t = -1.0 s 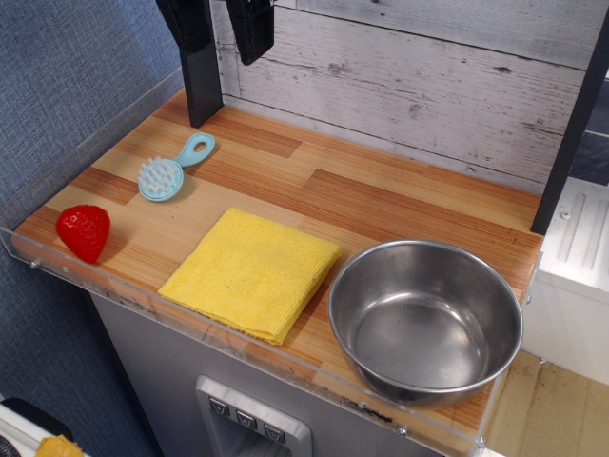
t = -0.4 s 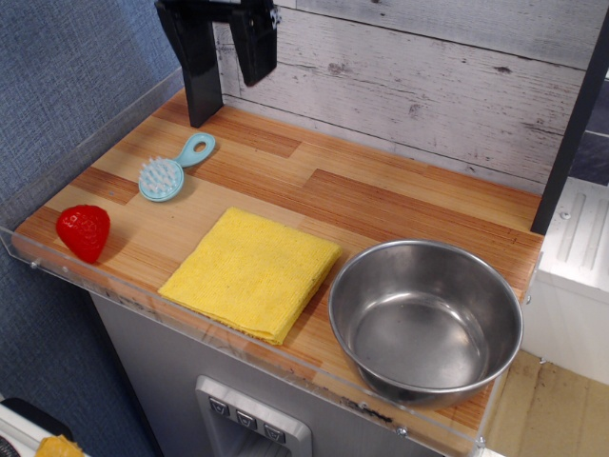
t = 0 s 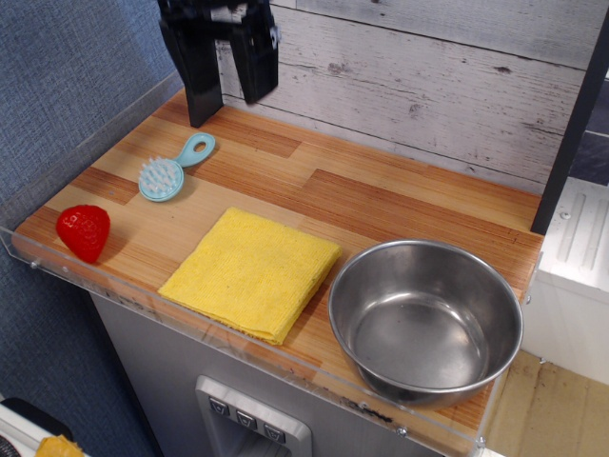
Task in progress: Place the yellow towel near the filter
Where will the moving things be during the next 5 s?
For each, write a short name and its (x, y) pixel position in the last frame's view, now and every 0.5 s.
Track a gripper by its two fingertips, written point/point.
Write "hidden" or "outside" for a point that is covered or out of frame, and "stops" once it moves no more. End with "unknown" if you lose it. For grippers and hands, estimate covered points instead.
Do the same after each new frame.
yellow folded towel: (253, 273) (253, 273) (253, 273) (253, 273) (253, 273) (253, 273) (253, 273) (253, 273) (253, 273) (253, 273) (261, 260)
black robot gripper: (202, 91)/(254, 102) (192, 141)/(244, 157) (186, 187)/(240, 208) (173, 218)/(233, 238) (167, 233)/(226, 262) (172, 247)/(230, 275) (181, 260)/(239, 285) (193, 270)/(250, 294) (198, 280)/(256, 296) (199, 278)/(255, 299) (208, 261)/(263, 285)

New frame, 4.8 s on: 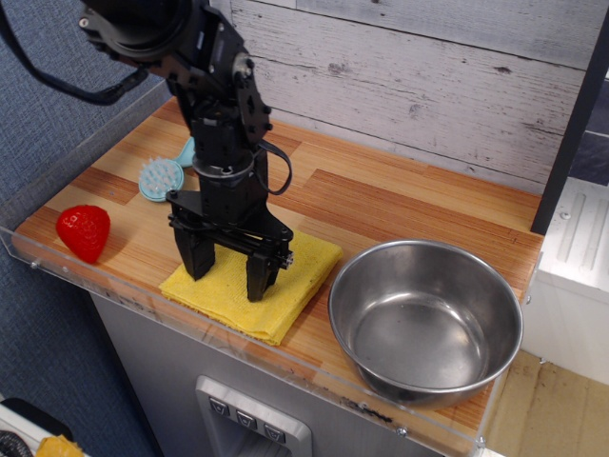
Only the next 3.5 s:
yellow folded towel: (253, 273) (274, 241) (294, 209) (297, 191) (300, 179) (302, 169) stops
black robot gripper: (199, 277)/(255, 301) (221, 238)/(275, 260) (243, 198)/(295, 220) (249, 189)/(300, 207) (251, 171)/(302, 188) (251, 142)/(304, 157) (255, 73)/(313, 87) (258, 53)/(319, 65)

